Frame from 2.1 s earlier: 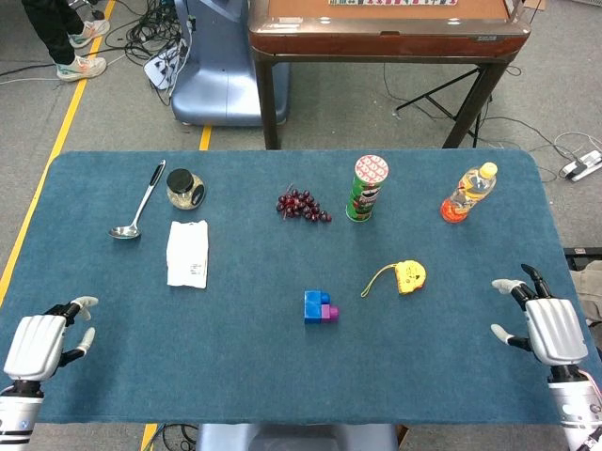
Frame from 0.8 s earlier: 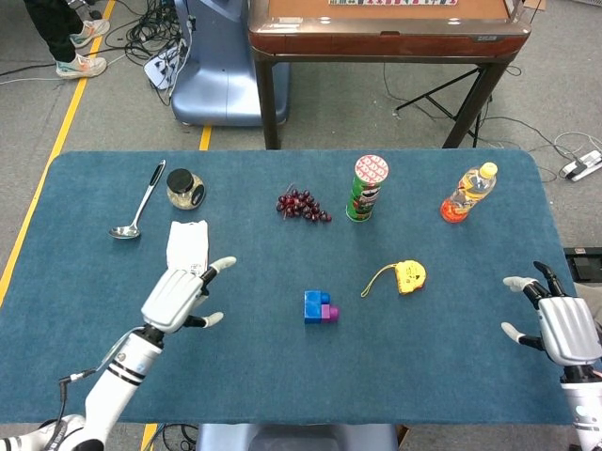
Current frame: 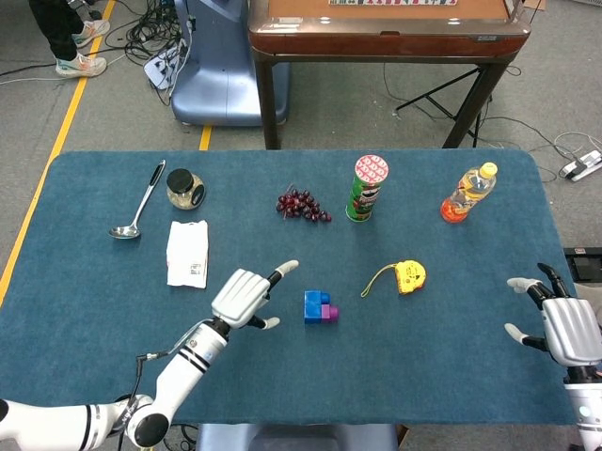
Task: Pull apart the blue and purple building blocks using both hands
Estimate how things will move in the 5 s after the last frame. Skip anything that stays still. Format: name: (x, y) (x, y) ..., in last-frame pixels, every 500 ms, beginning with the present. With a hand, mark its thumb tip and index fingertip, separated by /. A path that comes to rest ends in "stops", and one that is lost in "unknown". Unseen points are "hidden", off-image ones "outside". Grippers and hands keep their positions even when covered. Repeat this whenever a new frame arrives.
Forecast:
left robot hand: (278, 320)/(297, 263) (294, 326)/(317, 270) (309, 330)/(333, 274) (310, 326)/(334, 271) (308, 322)/(329, 268) (300, 318)/(321, 263) (306, 320)/(325, 266) (309, 316)/(328, 263) (309, 317)/(328, 272) (309, 318)/(325, 278) (308, 319)/(321, 285)
right robot hand: (506, 325)/(508, 282) (505, 325)/(507, 282) (504, 326)/(506, 283) (503, 326)/(504, 283) (502, 325)/(503, 282) (499, 326)/(500, 283) (500, 326)/(500, 283) (500, 327)/(500, 284) (497, 327)/(497, 284) stops

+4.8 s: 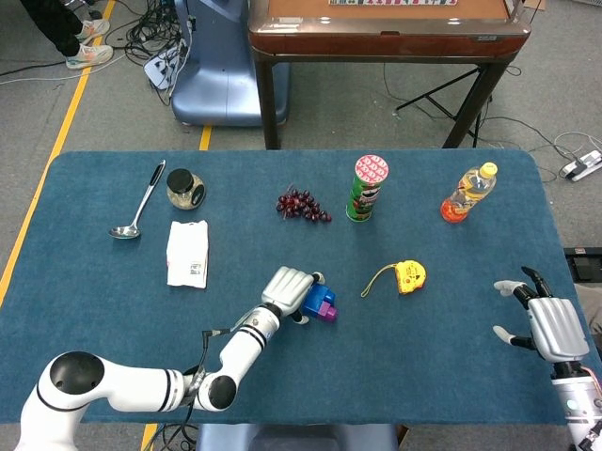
blue building block: (318, 300) (317, 303) (314, 303) (303, 297) (285, 287) (273, 280) (276, 272) (283, 270) (286, 269) (289, 270) (293, 272)
purple building block: (327, 311) (327, 316) (325, 316) (315, 307) (299, 294) (289, 285) (293, 279) (299, 277) (302, 276) (305, 278) (309, 279)
left robot hand: (308, 319)/(322, 283) (309, 319)/(319, 288) (306, 319)/(315, 288) (296, 313)/(303, 281) (282, 304)/(284, 271) (271, 297)/(272, 262) (274, 291)/(274, 255) (281, 290)/(281, 253) (284, 289)/(284, 252) (287, 290)/(287, 253) (292, 291)/(292, 254)
right robot hand: (495, 327)/(495, 285) (493, 328)/(493, 286) (490, 327)/(490, 284) (476, 320)/(476, 278) (441, 310)/(437, 271) (396, 307)/(390, 275) (363, 297)/(359, 271) (340, 291)/(338, 267) (331, 287)/(329, 265) (324, 287)/(322, 265) (320, 288)/(318, 267)

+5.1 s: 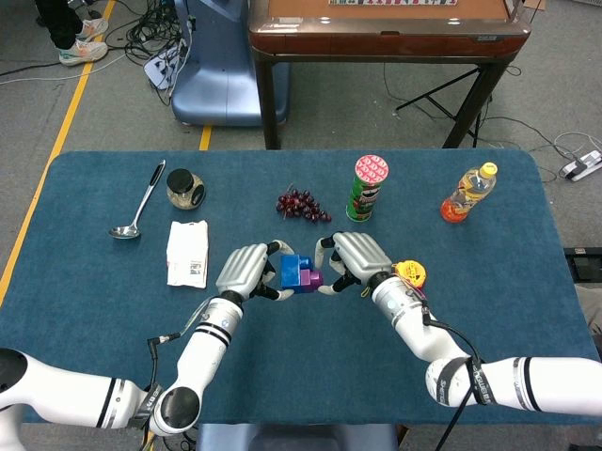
blue building block: (294, 272) (296, 272) (295, 270) (296, 270) (296, 271) (292, 274) (281, 280) (263, 289) (251, 275) (243, 263) (240, 258)
purple building block: (310, 279) (312, 279) (312, 277) (313, 277) (314, 278) (322, 279) (338, 280) (348, 287) (347, 256) stops
left robot hand: (293, 291)/(293, 255) (294, 291)/(294, 254) (293, 289)/(293, 252) (294, 289)/(294, 253) (293, 290)/(293, 254) (288, 293)/(287, 257) (277, 298)/(277, 262) (261, 305)/(260, 273) (252, 307)/(252, 247) (204, 288)/(196, 225) (139, 293)/(122, 229)
right robot hand: (319, 288)/(317, 268) (316, 289)/(315, 268) (314, 288)/(314, 267) (314, 287)/(316, 268) (315, 288)/(317, 269) (324, 288)/(325, 270) (339, 288)/(340, 271) (349, 295)/(348, 278) (355, 293)/(340, 233) (401, 288)/(396, 221) (444, 298)/(443, 230)

